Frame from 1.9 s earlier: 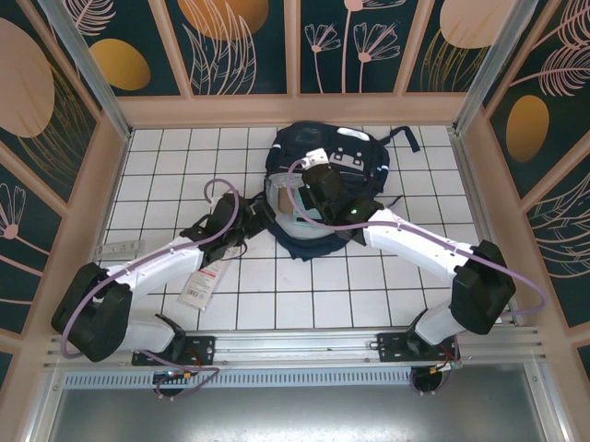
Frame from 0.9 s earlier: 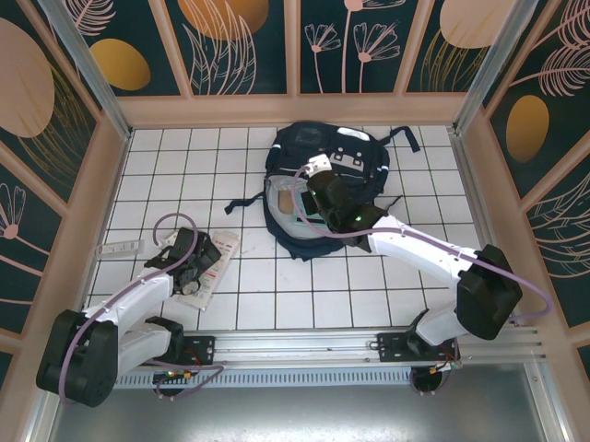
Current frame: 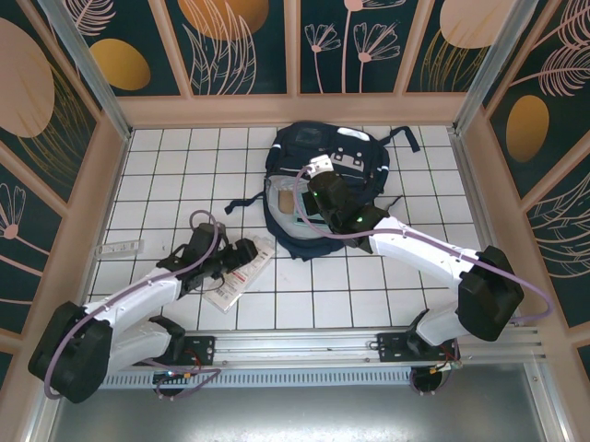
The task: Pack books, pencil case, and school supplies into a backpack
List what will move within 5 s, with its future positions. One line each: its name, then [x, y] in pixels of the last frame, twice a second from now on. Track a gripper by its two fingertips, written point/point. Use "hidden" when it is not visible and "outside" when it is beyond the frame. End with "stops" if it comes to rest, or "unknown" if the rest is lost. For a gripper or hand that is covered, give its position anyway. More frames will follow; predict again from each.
flat plastic stationery packet: [240, 273] [240, 273] [240, 273] [241, 270] [240, 270] [274, 250] [291, 236] [290, 227] [290, 217] [289, 209] [288, 204]
left gripper: [252, 241]/[257, 253] [257, 262]/[257, 279] [254, 276]/[264, 291] [249, 276]/[256, 287] [249, 274]/[254, 281] [279, 247]/[280, 254] [288, 227]/[289, 235] [283, 217]/[284, 224] [278, 206]/[279, 212] [275, 196]/[277, 202] [274, 187]/[276, 193]

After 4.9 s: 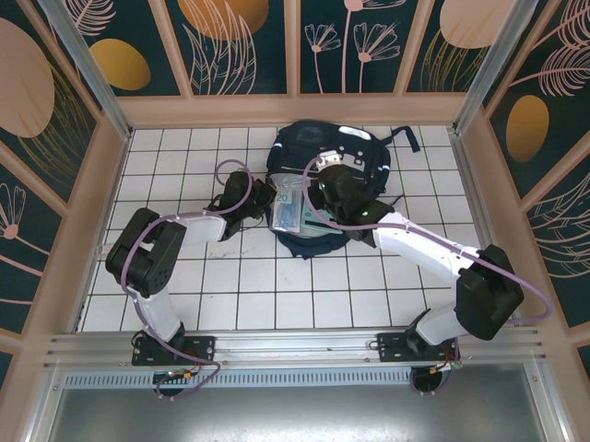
flat plastic stationery packet: [288, 203] [288, 204] [288, 204] [289, 202] [294, 193] [300, 190] stops
left gripper: [275, 189]/[277, 194] [269, 179]/[275, 189] [270, 226]/[274, 237] [273, 224]/[277, 234] [282, 213]/[285, 222] [287, 199]/[292, 211] [254, 195]/[258, 208] [184, 206]/[177, 221] [143, 234]/[131, 247] [138, 239]/[125, 252] [135, 242]/[127, 251]

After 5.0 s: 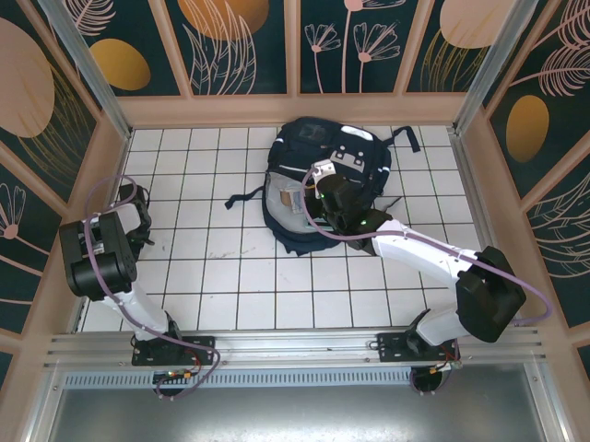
left gripper: [135, 242]/[127, 251] [135, 243]/[128, 251] [184, 215]/[180, 223] [252, 219]/[249, 227] [287, 208]/[285, 216] [307, 198]/[306, 207] [301, 197]/[304, 208] [297, 204]/[302, 218] [301, 205]/[306, 218] [306, 204]/[311, 217] [306, 202]/[309, 212]
right gripper: [311, 188]/[317, 186] [311, 188]/[317, 186] [312, 186]/[318, 184] [317, 180]/[324, 178] [319, 178]/[325, 176] [319, 178]/[325, 176] [316, 181]/[325, 177] [354, 219]/[362, 209] [360, 230]/[369, 217] [354, 222]/[363, 210] [355, 219]/[360, 213]

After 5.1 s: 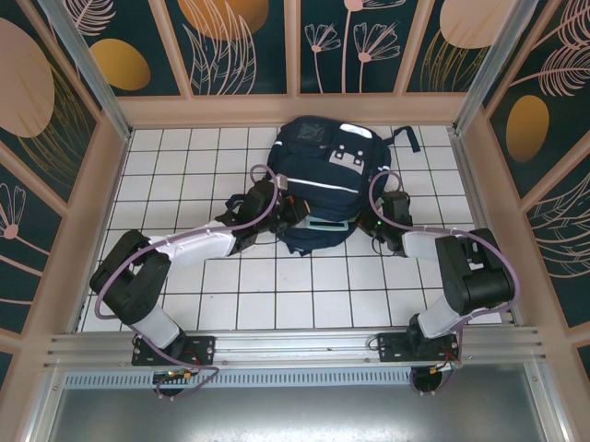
navy backpack: [326, 184] [332, 184] [334, 186] [337, 188] [328, 188] [315, 198] [310, 204] [310, 204] [316, 197] [320, 192] [320, 191]
flat plastic stationery packet: hidden [309, 197] [310, 197] [307, 196] [298, 185] [285, 186] [271, 198] [270, 200] [277, 202] [287, 204] hidden
slim white stationery box: hidden [292, 215] [292, 214] [292, 216] [292, 214] [292, 227] [290, 244] [290, 244] [313, 238] [329, 234] [330, 233]
teal calculator: [325, 209] [328, 203] [327, 205] [324, 203] [320, 189] [318, 190] [319, 203] [319, 203] [329, 193] [337, 188] hidden
left gripper: [305, 202]/[309, 211] [309, 188]/[312, 196] [309, 179]/[312, 187] [311, 171]/[314, 180] [306, 149]/[309, 158] [306, 146]/[308, 154] [306, 169]/[308, 177] [304, 173]/[306, 181] [309, 178]/[312, 187] [328, 179]/[332, 188] [300, 182]/[306, 194]
right gripper: [356, 219]/[360, 214] [368, 210]/[372, 203] [373, 216]/[376, 209] [373, 208]/[376, 201] [370, 179]/[373, 173] [367, 179]/[371, 171] [356, 220]/[361, 210] [347, 235]/[352, 226] [361, 216]/[365, 209] [371, 203]/[375, 195] [346, 222]/[352, 210]

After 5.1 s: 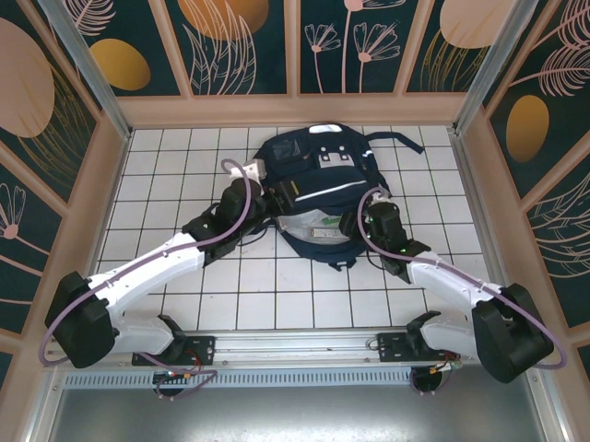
left gripper: [292, 182]/[298, 195] [274, 225]/[275, 240] [287, 222]/[289, 236] [274, 219]/[275, 229] [268, 219]/[270, 228] [272, 219]/[274, 227] [275, 217]/[276, 224] [272, 216]/[273, 223] [272, 218]/[273, 225] [276, 221]/[277, 228] [290, 225]/[291, 233]
right gripper: [339, 227]/[346, 215] [331, 228]/[336, 216] [331, 227]/[336, 217] [332, 229]/[336, 220] [332, 227]/[336, 218] [333, 227]/[336, 219] [334, 233]/[337, 225] [328, 239]/[331, 231] [326, 233]/[330, 225] [348, 218]/[353, 210] [355, 216]/[360, 209]

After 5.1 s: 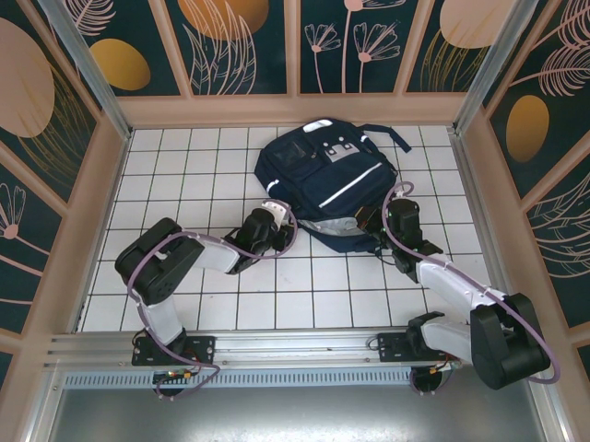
left gripper: [293, 227]/[294, 234] [294, 219]/[295, 227] [295, 219]/[296, 227] [291, 218]/[292, 227] [290, 219]/[291, 227] [297, 217]/[297, 224] [302, 216]/[302, 223] stops
right gripper: [356, 216]/[360, 209] [356, 216]/[360, 209] [355, 216]/[359, 209] [354, 214]/[359, 206] [354, 203]/[359, 196] [353, 198]/[358, 190] stops

